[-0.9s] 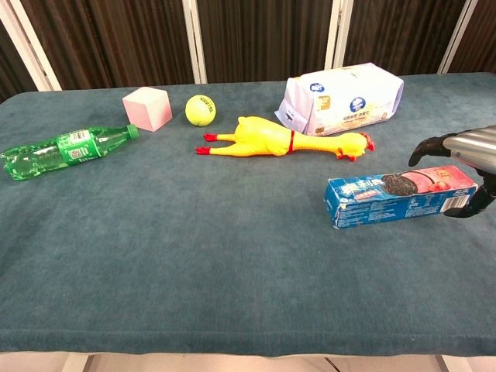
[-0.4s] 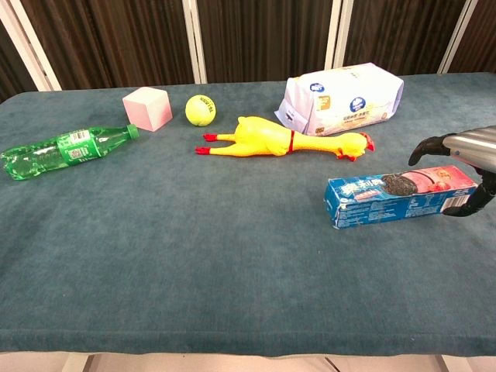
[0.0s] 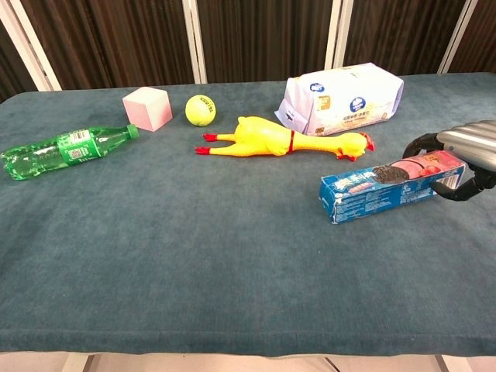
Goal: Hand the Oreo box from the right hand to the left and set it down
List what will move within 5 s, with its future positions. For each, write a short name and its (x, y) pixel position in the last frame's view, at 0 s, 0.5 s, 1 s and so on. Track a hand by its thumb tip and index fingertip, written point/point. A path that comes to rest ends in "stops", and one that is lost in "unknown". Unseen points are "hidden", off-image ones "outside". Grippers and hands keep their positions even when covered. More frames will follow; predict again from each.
blue and pink Oreo box: (391, 187) (395, 176) (354, 123) (255, 133) (209, 132) (211, 123) (205, 120) (204, 121) (204, 118) (210, 109) (100, 95)
left robot hand: outside outside outside (0, 209)/(22, 88) (62, 206)/(88, 94) (151, 191)/(155, 80) (173, 160)/(162, 62) (165, 141)/(157, 73) (158, 126)/(150, 77) (144, 120)/(135, 67) (29, 101)/(22, 53)
right robot hand: (430, 184)/(403, 160) (436, 179)/(412, 155) (405, 136)/(381, 104) (312, 142)/(288, 109) (268, 142)/(244, 109) (269, 140)/(247, 107) (261, 149)/(242, 112) (261, 148)/(241, 111) (263, 145)/(243, 107) (273, 133)/(253, 95) (351, 88)/(308, 48)

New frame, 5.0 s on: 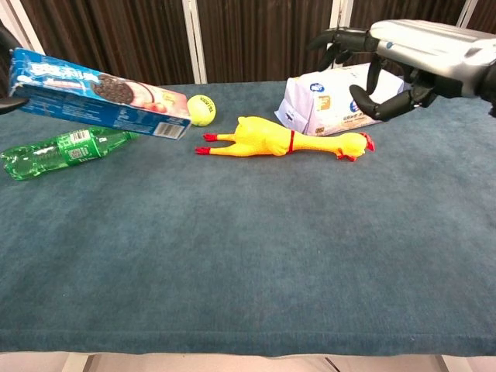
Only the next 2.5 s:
blue and pink Oreo box: (100, 95) (43, 175) (56, 221) (56, 238) stops
left robot hand: (29, 101)/(22, 53) outside outside (0, 260)/(16, 189) outside outside
right robot hand: (351, 88)/(308, 48) (429, 118)/(377, 63) (494, 147)/(481, 81) outside outside outside

